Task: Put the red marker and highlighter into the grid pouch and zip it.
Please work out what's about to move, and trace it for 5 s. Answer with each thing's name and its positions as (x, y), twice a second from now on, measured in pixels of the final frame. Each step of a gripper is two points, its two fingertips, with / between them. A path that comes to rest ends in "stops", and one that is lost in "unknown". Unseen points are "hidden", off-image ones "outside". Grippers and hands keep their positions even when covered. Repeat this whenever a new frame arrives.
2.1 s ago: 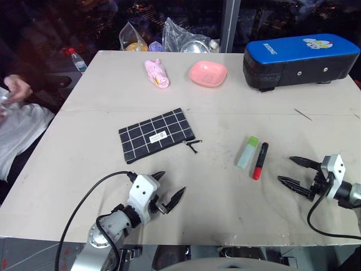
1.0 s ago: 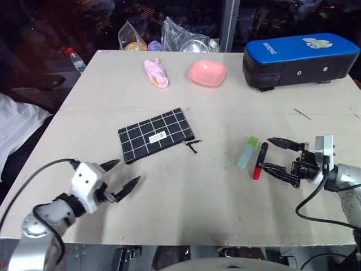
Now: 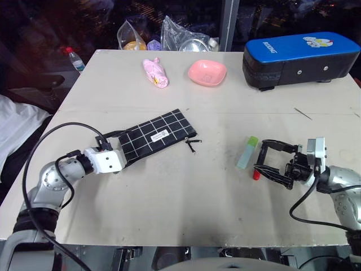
black grid pouch: (157, 136) (159, 135) (160, 132) (164, 125) (185, 107) (201, 116) (203, 119) (203, 119) (204, 119) (204, 120) (202, 118)
left gripper: (131, 130)/(139, 151) (143, 124)/(150, 141) (149, 130)/(153, 139) (157, 131)/(158, 133) (176, 113)/(178, 115) (194, 120)/(196, 122) (196, 124)/(197, 127) (197, 124)/(199, 126) (199, 123)/(201, 126) (200, 126)/(202, 128) (197, 122)/(199, 124)
right gripper: (262, 141)/(253, 166) (263, 142)/(254, 165) (262, 139)/(253, 163) (259, 133)/(248, 158) (244, 119)/(229, 138) (232, 109)/(219, 122) (230, 111)/(222, 118) (227, 114)/(225, 116) (224, 116)/(223, 118) (221, 120)/(219, 123) (220, 125)/(218, 127)

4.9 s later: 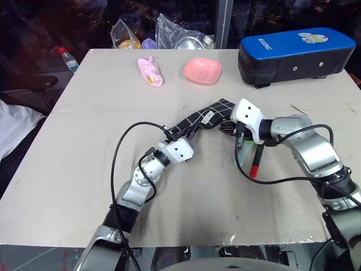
black grid pouch: (202, 119) (200, 115) (202, 110) (200, 102) (204, 108) (206, 114) (205, 118) (204, 122) (204, 125) (206, 122) (209, 118)
left gripper: (198, 123)/(200, 125) (195, 119)/(197, 121) (202, 116)/(204, 118) (194, 105)/(195, 107) (196, 105)/(197, 108) (201, 115)/(203, 117) (202, 120)/(204, 122) (202, 123)/(204, 125) (203, 123)/(204, 126) (203, 122)/(205, 125) (204, 121)/(206, 123)
right gripper: (220, 125)/(218, 128) (220, 122)/(218, 125) (221, 107)/(219, 110) (223, 107)/(221, 110) (217, 111)/(216, 114) (219, 114)/(217, 117) (217, 120)/(215, 123) (213, 128)/(211, 131) (207, 134)/(206, 139) (215, 131)/(214, 146) (224, 120)/(223, 127)

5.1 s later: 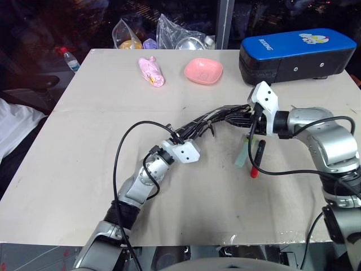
black grid pouch: (210, 117) (206, 114) (203, 113) (201, 114) (199, 115) (202, 116) (205, 117) (207, 117) stops
red and black marker: (260, 161) (260, 161) (260, 161) (260, 161) (260, 161) (260, 160) (259, 159) (259, 157) (254, 159) (249, 160) (251, 149)
green highlighter: (247, 152) (247, 152) (247, 152) (247, 152) (247, 152) (246, 151) (245, 151) (238, 151) (225, 151) stops
right gripper: (226, 116)/(225, 119) (212, 116)/(211, 119) (204, 117)/(203, 122) (205, 117)/(203, 124) (205, 117)/(204, 127) (222, 128)/(217, 137) (243, 146)/(237, 152) (263, 161)/(258, 167) (270, 152)/(260, 158) (265, 155)/(253, 159) (261, 157)/(256, 161)

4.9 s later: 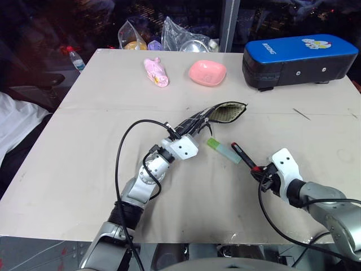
black grid pouch: (208, 117) (208, 116) (211, 116) (210, 115) (207, 115) (207, 117) (206, 118) (204, 116) (201, 107) stops
red and black marker: (247, 159) (266, 108) (242, 113) (229, 115) (219, 116) (217, 117) (215, 118) (212, 115) (211, 104) hidden hidden
left gripper: (203, 117)/(205, 120) (204, 116)/(205, 119) (206, 116)/(208, 118) (205, 115)/(207, 117) (202, 114)/(204, 116) (203, 116)/(204, 118) (203, 119)/(204, 121) (199, 116)/(200, 118) (192, 109)/(194, 112) stops
right gripper: (257, 168)/(250, 172) (280, 112)/(276, 119) (256, 110)/(255, 117) (243, 110)/(242, 118) (231, 111)/(231, 119) (229, 112)/(228, 120) (226, 114)/(226, 122) (227, 118)/(224, 130) (235, 124)/(228, 145) (235, 145)/(227, 168) (231, 155)/(226, 165)

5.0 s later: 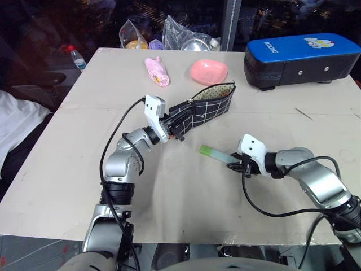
black grid pouch: (202, 108) (214, 108) (221, 114) (219, 115) (220, 118) (225, 121) (228, 112) (224, 98) (224, 116) (224, 121) (226, 120)
red and black marker: hidden (225, 105) hidden (226, 120) (228, 123) hidden hidden hidden hidden hidden hidden
green highlighter: (219, 156) (258, 69) (246, 106) (236, 109) (229, 116) hidden hidden (234, 101) (234, 117) hidden hidden
left gripper: (190, 110)/(191, 112) (201, 109)/(202, 111) (211, 112)/(212, 115) (209, 114)/(210, 117) (214, 117)/(215, 119) (220, 118)/(221, 121) (218, 110)/(219, 113) (211, 99)/(213, 102) (217, 118)/(219, 121) (218, 125)/(219, 127) (218, 126)/(220, 128)
right gripper: (231, 155)/(226, 165) (272, 72)/(267, 86) (258, 98)/(258, 108) (246, 101)/(245, 112) (239, 107)/(239, 118) (230, 108)/(232, 129) (246, 85)/(239, 112) (238, 95)/(223, 119) (230, 126)/(216, 141) (225, 121)/(214, 131) (239, 117)/(232, 124)

